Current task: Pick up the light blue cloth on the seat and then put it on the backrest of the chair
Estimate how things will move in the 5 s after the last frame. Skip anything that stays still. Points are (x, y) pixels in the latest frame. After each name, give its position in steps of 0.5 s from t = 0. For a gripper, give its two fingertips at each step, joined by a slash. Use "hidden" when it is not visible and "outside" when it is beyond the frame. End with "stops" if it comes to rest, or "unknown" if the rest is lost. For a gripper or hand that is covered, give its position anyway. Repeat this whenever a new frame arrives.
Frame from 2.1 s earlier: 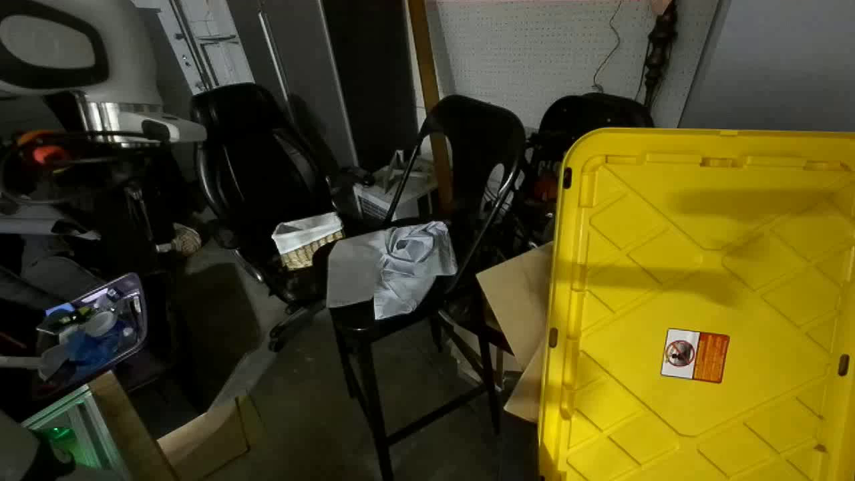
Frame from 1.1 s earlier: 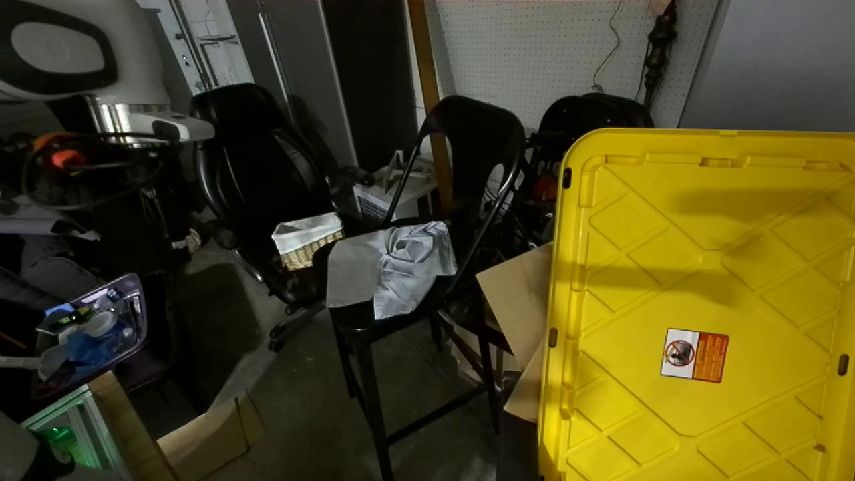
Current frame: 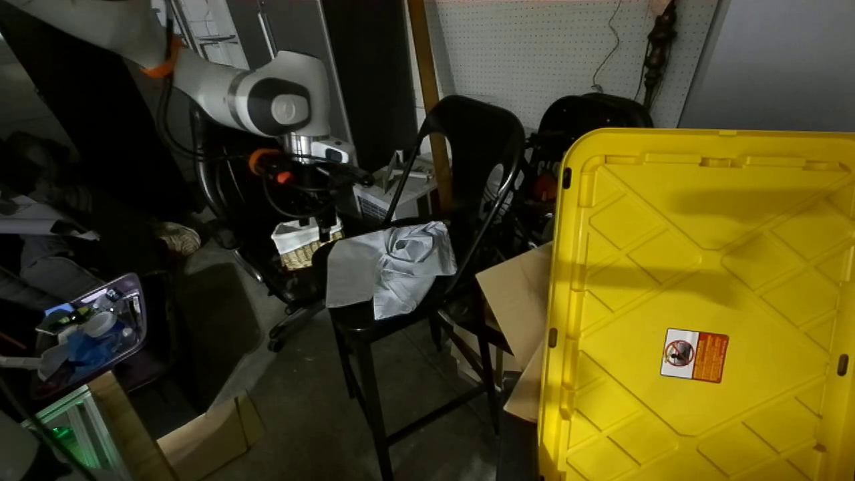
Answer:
light blue cloth: (391, 267) (391, 267) (391, 267) (391, 267) (391, 267) (391, 267) (391, 267) (387, 255) (392, 215) (417, 179) (427, 157)
gripper: (327, 240)/(309, 225) (377, 243)/(359, 228) (386, 242)/(368, 227) (392, 250)/(375, 236) (391, 259)/(375, 248) (389, 259)/(381, 254) (387, 257)/(387, 257) (396, 230)/(396, 229) (403, 133)/(403, 133) (424, 69)/(424, 69) (427, 65)/(427, 65)

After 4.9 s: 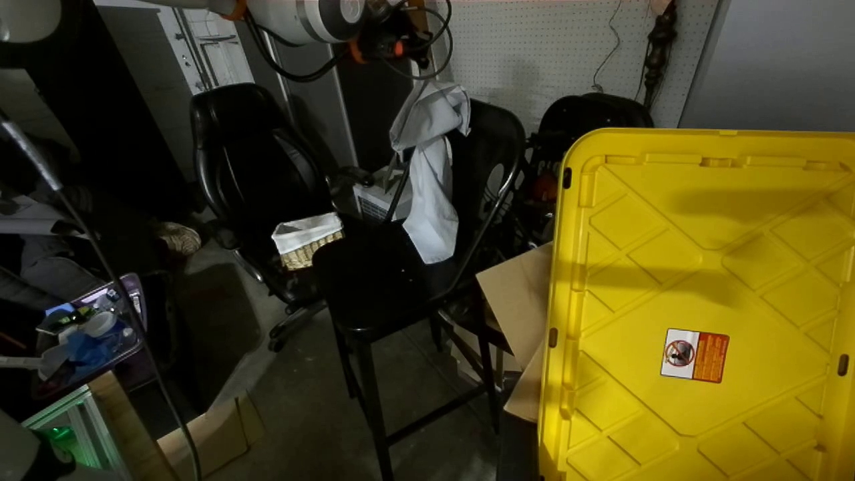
light blue cloth: (429, 159) (412, 141) (410, 134) (431, 129) (455, 119) (477, 136) (481, 153) (482, 158) (483, 161) (482, 169) (481, 172)
gripper: (428, 64)/(427, 64) (405, 48)/(404, 48) outside (438, 6)/(437, 7) outside (515, 8)/(515, 9) (533, 21)/(532, 22) (526, 14)/(522, 26) (531, 9)/(519, 42) (546, 20)/(530, 62) (523, 28)/(513, 72)

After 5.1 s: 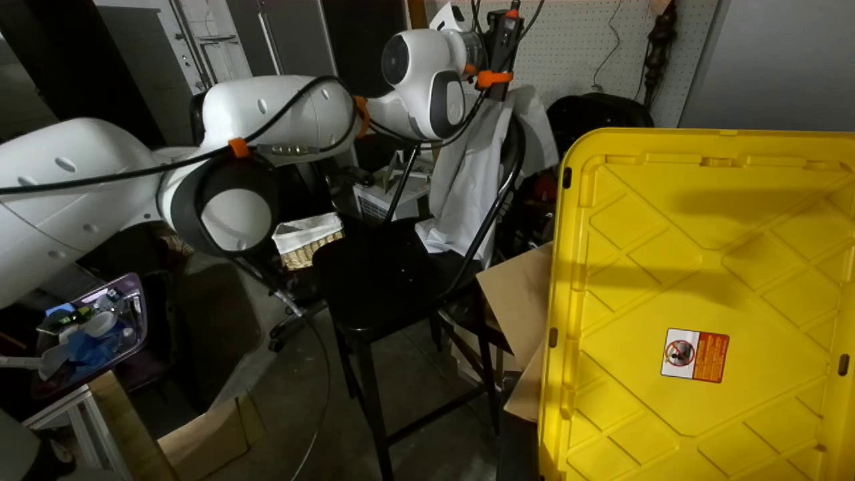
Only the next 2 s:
gripper: (518, 30)/(509, 73) (510, 24)/(507, 68) (550, 22)/(540, 67) (519, 22)/(504, 58) (459, 21)/(442, 49)

